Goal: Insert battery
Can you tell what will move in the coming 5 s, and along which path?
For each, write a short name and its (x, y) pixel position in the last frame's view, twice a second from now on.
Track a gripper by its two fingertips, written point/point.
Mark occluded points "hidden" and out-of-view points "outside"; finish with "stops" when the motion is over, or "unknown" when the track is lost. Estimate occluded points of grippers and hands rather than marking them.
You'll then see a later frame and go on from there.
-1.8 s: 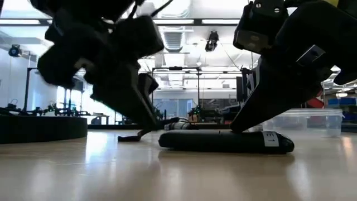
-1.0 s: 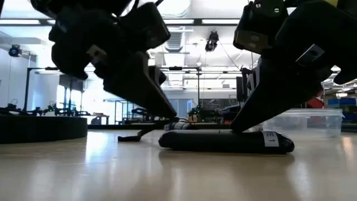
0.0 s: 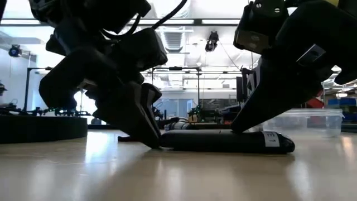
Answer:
black remote control: (227, 141) (227, 141) (227, 141) (227, 141) (227, 141) (227, 141) (226, 138) (222, 141) (219, 140) (213, 135) (213, 129)
left gripper: (157, 147)/(161, 143) (151, 143)/(156, 140) (161, 138)/(165, 135) (173, 130)/(176, 127) (186, 118)/(189, 115) (195, 92)/(195, 91) (183, 69)/(178, 71) (147, 75)/(141, 76) (155, 83)/(157, 80) (158, 130)/(167, 111) (161, 144)/(169, 122)
right gripper: (237, 132)/(232, 128) (237, 132)/(232, 128) (237, 132)/(232, 128) (237, 132)/(232, 128) (237, 132)/(232, 128) (241, 123)/(235, 118) (247, 127)/(242, 115) (241, 155)/(239, 137) (233, 154)/(237, 140) (215, 140)/(229, 148) (203, 128)/(227, 147)

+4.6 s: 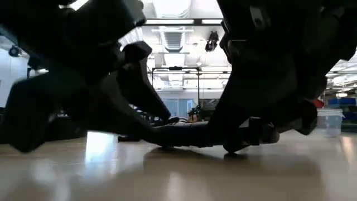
black remote control: (212, 134) (213, 127) (211, 123) (204, 118) (186, 106) (170, 112) (168, 128) (172, 131) (176, 134) (178, 137) (178, 137)
left gripper: (158, 140)/(168, 117) (162, 146)/(170, 123) (171, 146)/(175, 122) (176, 141)/(179, 117) (157, 120)/(166, 102) (140, 112)/(151, 102) (145, 124)/(153, 117) (150, 133)/(157, 124) (158, 134)/(163, 126) (162, 112)/(165, 109) (86, 109)/(97, 113)
right gripper: (211, 137)/(228, 150) (201, 126)/(226, 146) (193, 119)/(223, 143) (189, 113)/(219, 139) (188, 63)/(209, 94) (200, 32)/(208, 62) (196, 62)/(203, 81) (186, 78)/(197, 93) (185, 76)/(196, 92) (202, 67)/(209, 83) (244, 131)/(239, 126)

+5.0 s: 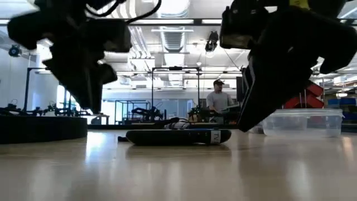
black remote control: (178, 137) (177, 137) (188, 136) (208, 135) (210, 135) (200, 134) (192, 134) stops
clear plastic container: (302, 123) (302, 123) (302, 123) (302, 123) (302, 123) (302, 123) (302, 123) (302, 123) (302, 123) (312, 123) (327, 123)
clear plastic container: (276, 123) (276, 123) (276, 123) (276, 123) (276, 123) (276, 123) (276, 123) (276, 123) (276, 123) (286, 123) (301, 123)
left gripper: (86, 109)/(97, 113) (109, 134)/(116, 133) (122, 144)/(128, 141) (129, 144)/(135, 141) (128, 120)/(126, 122) (121, 80)/(106, 92) (116, 43)/(91, 64) (125, 40)/(99, 60) (134, 47)/(104, 62) (133, 53)/(103, 64) (127, 55)/(99, 65)
right gripper: (244, 131)/(239, 126) (238, 135)/(233, 131) (239, 138)/(235, 134) (246, 141)/(242, 137) (250, 130)/(245, 126) (251, 109)/(247, 106) (256, 91)/(252, 89) (268, 93)/(264, 91) (281, 110)/(275, 107) (313, 120)/(304, 118) (339, 119)/(328, 115)

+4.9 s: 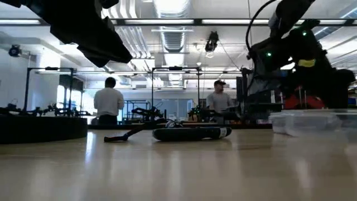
clear plastic container: (325, 123) (333, 123) (341, 123) stops
clear plastic container: (300, 123) (304, 123) (308, 123) stops
left gripper: (130, 60)/(101, 66) (118, 38)/(90, 60) (105, 17)/(78, 54) (107, 23)/(75, 55) (103, 25)/(73, 59) (95, 26)/(71, 62) (86, 27)/(69, 64) (91, 51)/(67, 80) (93, 66)/(66, 88) (93, 76)/(65, 93) (93, 81)/(65, 95)
right gripper: (347, 123)/(336, 121) (305, 104)/(298, 92) (263, 85)/(261, 63) (262, 61)/(255, 72) (279, 40)/(284, 70) (285, 33)/(292, 68) (289, 30)/(293, 67) stops

